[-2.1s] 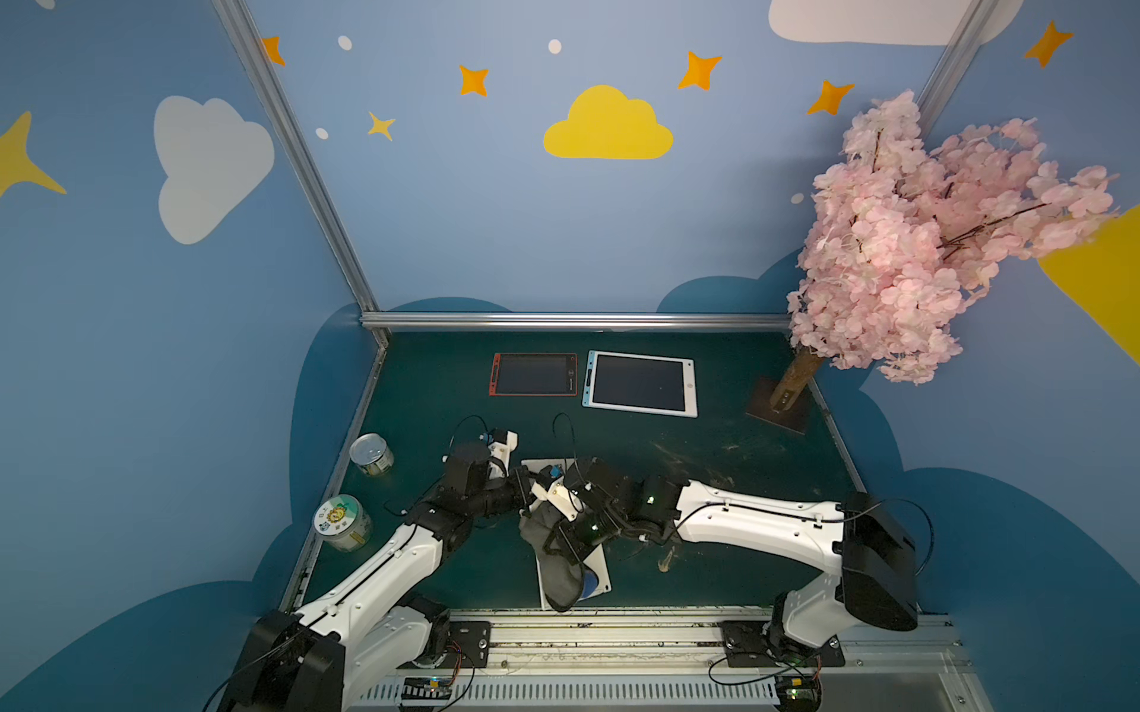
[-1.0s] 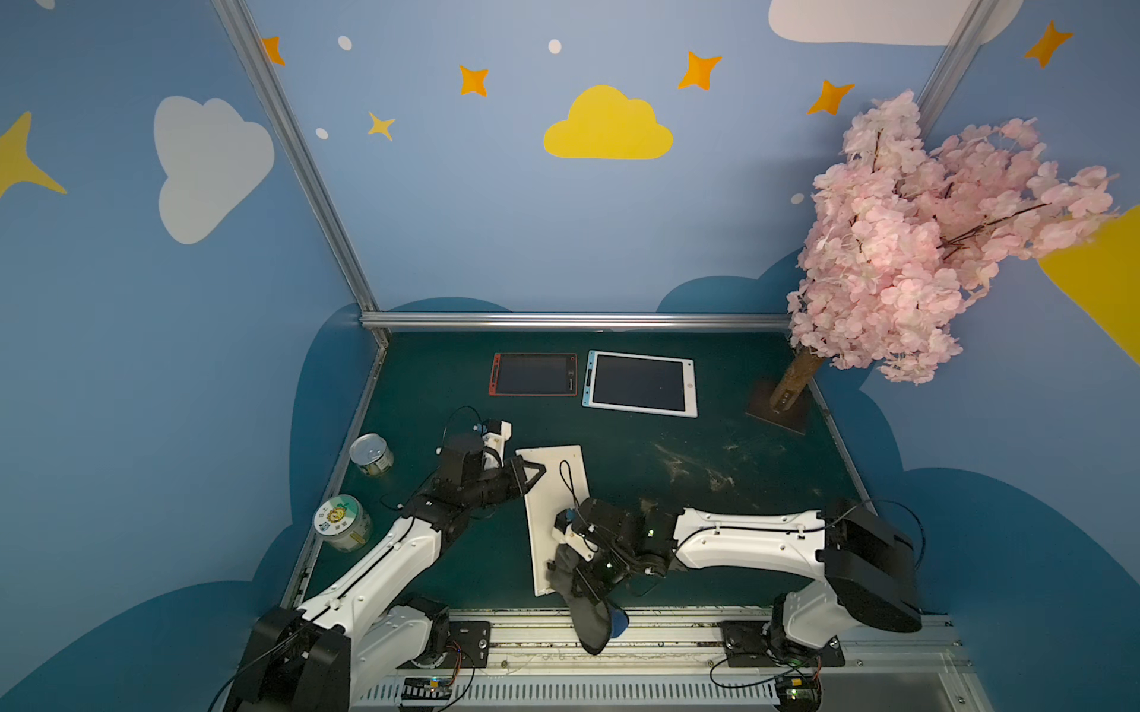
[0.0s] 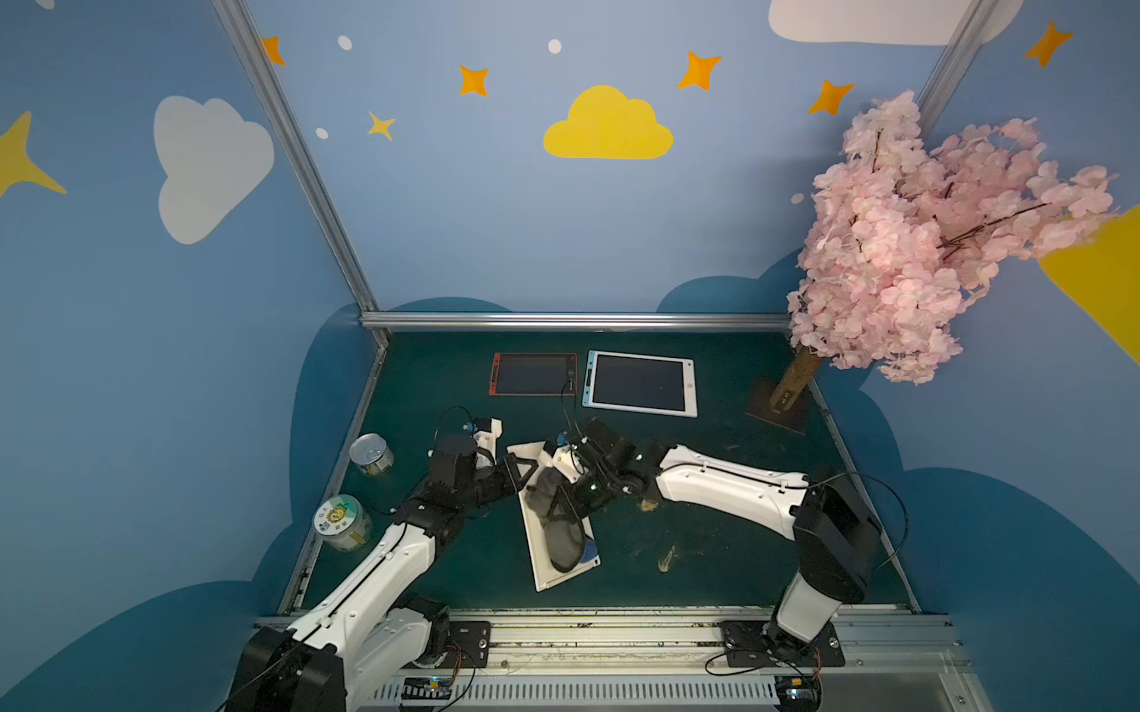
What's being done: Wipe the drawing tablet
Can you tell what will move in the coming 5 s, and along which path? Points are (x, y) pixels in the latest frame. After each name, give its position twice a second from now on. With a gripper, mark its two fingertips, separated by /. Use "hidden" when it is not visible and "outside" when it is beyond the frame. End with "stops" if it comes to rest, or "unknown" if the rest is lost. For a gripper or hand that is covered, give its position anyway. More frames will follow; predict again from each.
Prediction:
white drawing tablet: (554, 513) (558, 523) (562, 529) (563, 528) (562, 522) hidden (541, 438) (545, 447) stops
grey and blue cloth: (559, 522) (571, 498) (570, 472) (578, 466) (626, 467) (682, 447) (705, 456) (700, 465) (687, 467) (654, 460) (637, 453)
left gripper: (536, 461)/(534, 468) (540, 470)/(538, 477) (543, 475)/(541, 482) (544, 473)/(542, 480) (545, 468)/(543, 475) (572, 440)/(567, 451) (585, 436)/(579, 447) (584, 440)/(579, 451) (584, 448)/(581, 459) (576, 468)/(583, 480) (591, 473)/(589, 491)
right gripper: (549, 504)/(556, 514) (562, 480)/(570, 490) (562, 456)/(568, 465) (568, 452)/(573, 461) (616, 453)/(621, 462) (673, 435)/(675, 444) (696, 444)/(699, 453) (690, 454)/(694, 463) (677, 454)/(680, 463) (643, 446)/(647, 455) (626, 441)/(630, 450)

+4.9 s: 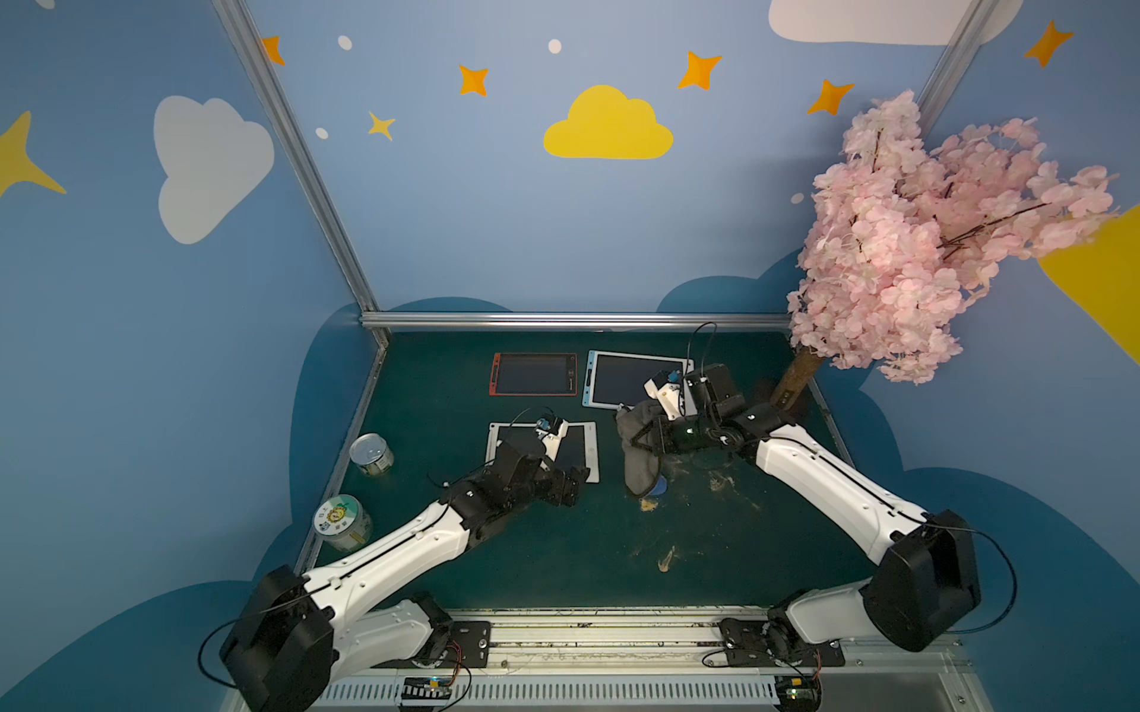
grey and blue cloth: (641, 449) (618, 472) (615, 479) (607, 498) (606, 506) (600, 504) (597, 500) (597, 512) (590, 507) (585, 490) (582, 471)
left gripper: (586, 468)/(584, 484) (609, 491)/(606, 518) (604, 514)/(607, 541) (602, 504)/(623, 527) (598, 499)/(625, 524) (591, 490)/(617, 518) (588, 487)/(610, 513) (598, 503)/(608, 517) (592, 502)/(599, 512) (586, 484)/(593, 494) (582, 464)/(588, 473)
right gripper: (631, 436)/(634, 445) (607, 459)/(613, 468) (602, 466)/(607, 475) (593, 484)/(598, 493) (592, 489)/(597, 498) (586, 487)/(591, 497) (582, 484)/(588, 496) (590, 491)/(599, 505) (631, 477)/(635, 487) (631, 465)/(632, 477) (617, 455)/(619, 471)

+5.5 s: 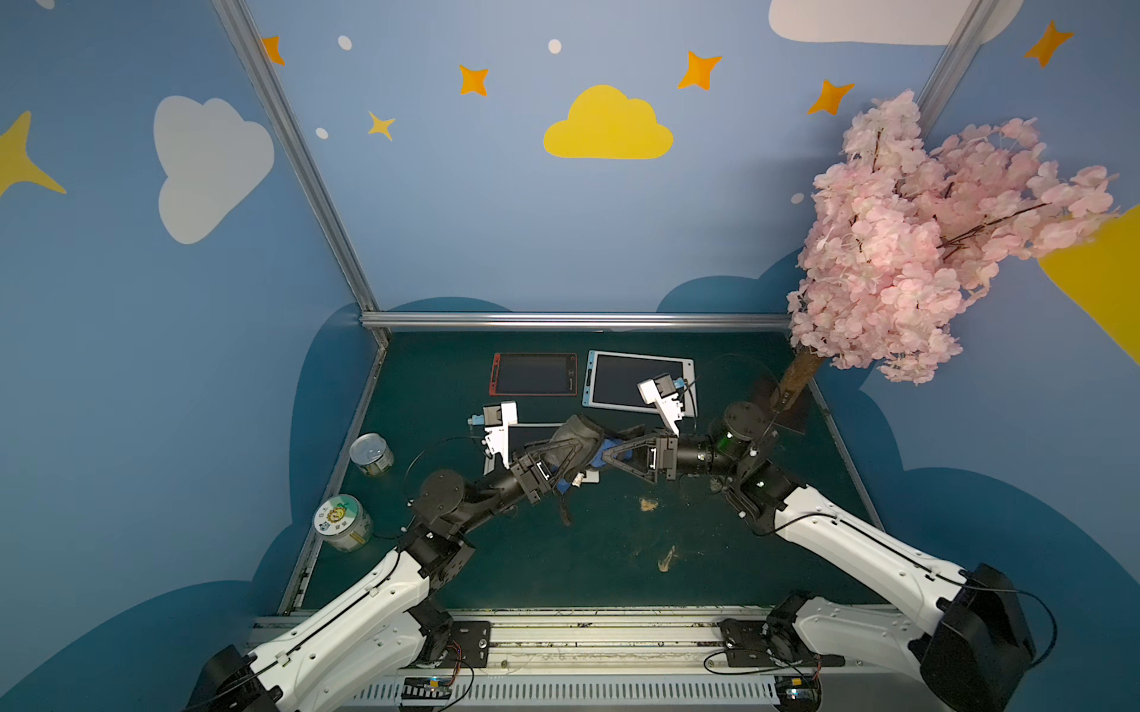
grey and blue cloth: (579, 452) (573, 456) (575, 457) (586, 460) (595, 463) (590, 459) (581, 458) (563, 459) (562, 459) (642, 452) (745, 423)
left gripper: (577, 443)/(582, 452) (572, 445)/(577, 455) (566, 444)/(573, 465) (546, 448)/(556, 476) (511, 461)/(520, 470) (507, 465)/(522, 469) (505, 467)/(525, 467) (508, 465)/(527, 466) (512, 460)/(529, 465) (522, 446)/(526, 467) (519, 438)/(519, 463)
right gripper: (604, 445)/(606, 465) (588, 449)/(591, 466) (579, 452)/(582, 465) (591, 454)/(594, 462) (593, 449)/(602, 456) (586, 447)/(596, 452) (576, 447)/(587, 451) (560, 447)/(571, 451) (560, 447)/(571, 452) (641, 440)/(649, 447) (742, 415)/(748, 426)

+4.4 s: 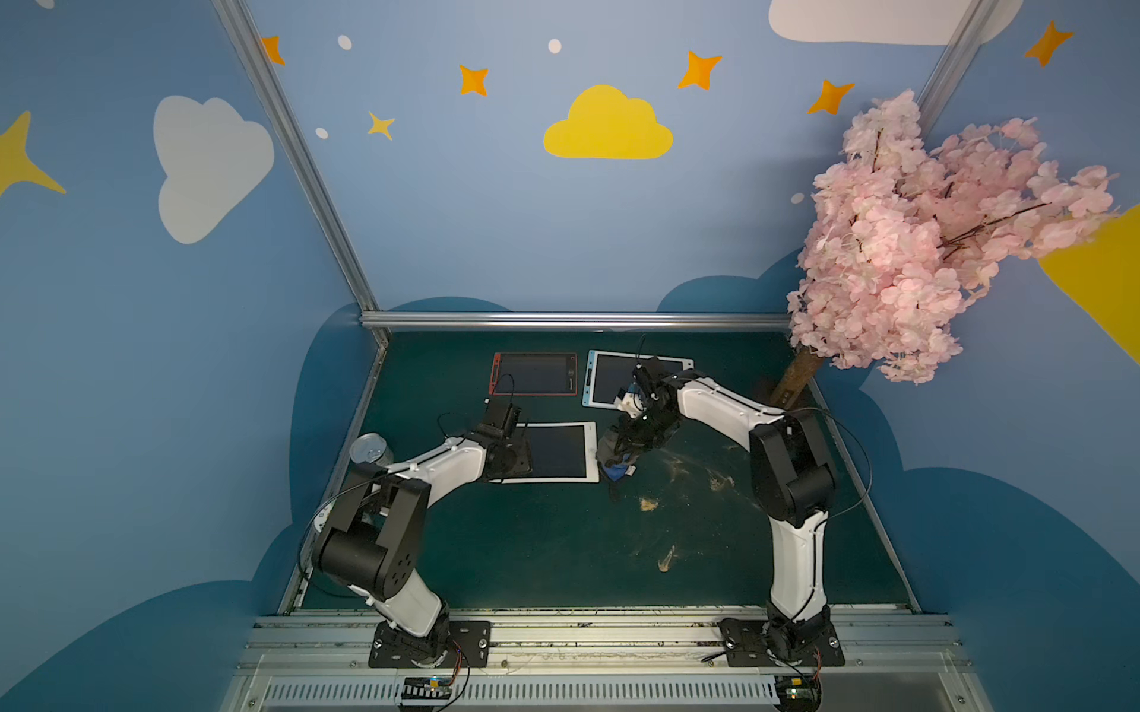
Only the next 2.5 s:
grey and blue cloth: (616, 459) (746, 422) (738, 428) stops
left gripper: (522, 449)/(527, 468) (522, 436)/(522, 461) (508, 446)/(509, 470) (494, 457)/(497, 479) (483, 446)/(485, 467) (481, 437)/(482, 457)
right gripper: (615, 447)/(623, 454) (745, 411)/(750, 422) (733, 429)/(742, 440) (722, 447)/(734, 459) stops

